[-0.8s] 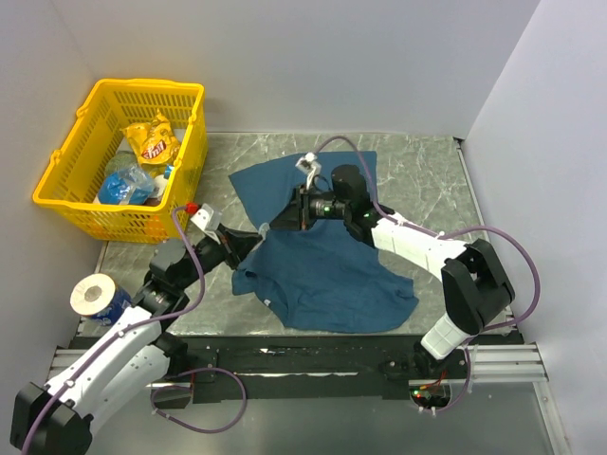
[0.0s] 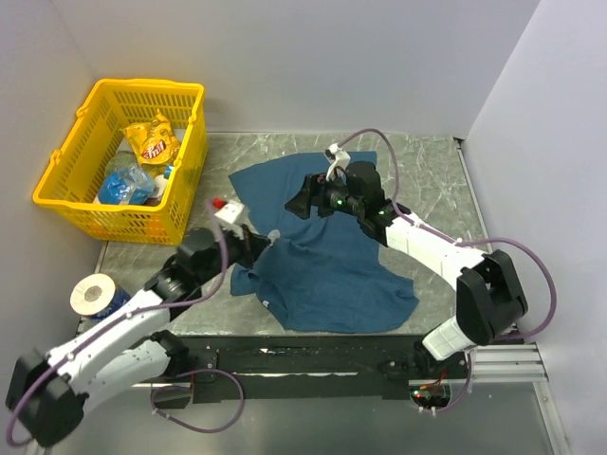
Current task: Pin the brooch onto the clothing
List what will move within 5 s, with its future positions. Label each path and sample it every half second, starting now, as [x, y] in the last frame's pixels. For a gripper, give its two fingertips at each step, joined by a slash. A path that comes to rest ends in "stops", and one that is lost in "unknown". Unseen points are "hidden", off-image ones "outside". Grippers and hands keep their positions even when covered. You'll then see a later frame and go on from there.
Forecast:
round silver brooch: [274, 235] hidden [298, 260] [291, 260] [264, 262] [262, 289] [262, 289] [262, 289] [262, 289] [263, 280] [264, 279]
blue T-shirt: [321, 246] [322, 246] [322, 246] [321, 246] [318, 246] [312, 246] [311, 245] [310, 245] stops
robot's left gripper: [269, 239]/[269, 239] [271, 256]/[299, 271] [228, 255]/[253, 252] [241, 262]/[241, 262] [193, 271]/[193, 271] [165, 255]/[187, 238] [232, 188]/[264, 180] [224, 184]/[246, 179] [236, 169]/[236, 169] [242, 151]/[268, 150] [233, 157]/[266, 154]
robot's right gripper: [287, 205]/[307, 200] [307, 221]/[333, 217] [312, 228]/[339, 225] [320, 231]/[347, 228] [337, 233]/[360, 234] [340, 210]/[365, 213] [343, 179]/[367, 186] [352, 179]/[375, 187] [352, 187]/[375, 195] [349, 187]/[377, 190] [299, 269]/[299, 269]

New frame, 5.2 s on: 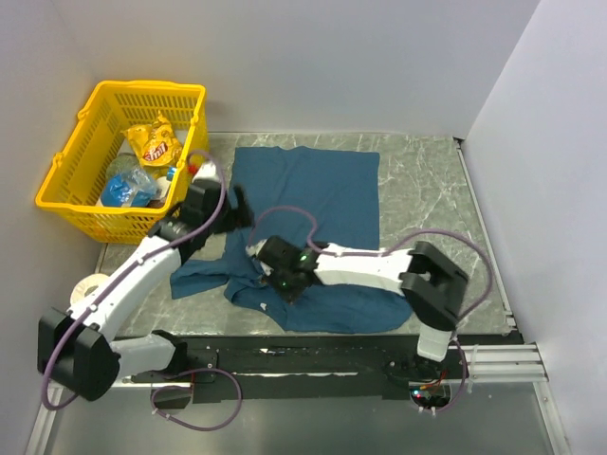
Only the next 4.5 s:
round silver brooch: [264, 279] hidden hidden [273, 279] [270, 281] [267, 282] [264, 285] [261, 288] [259, 289] [256, 289]
robot's left gripper: [219, 221]/[251, 214] [207, 259]/[237, 247] [218, 275]/[231, 269] [233, 266]/[233, 266] [253, 296]/[253, 296] [240, 318]/[240, 318] [242, 305]/[242, 305] [225, 260]/[225, 260] [217, 262]/[217, 262] [244, 221]/[277, 217]
robot's right gripper: [287, 298]/[287, 298] [293, 312]/[293, 312] [327, 330]/[327, 330] [305, 290]/[305, 290] [322, 264]/[322, 264] [328, 253]/[328, 253] [324, 254]/[324, 254] [328, 244]/[328, 244] [334, 241]/[334, 241] [322, 232]/[349, 223]

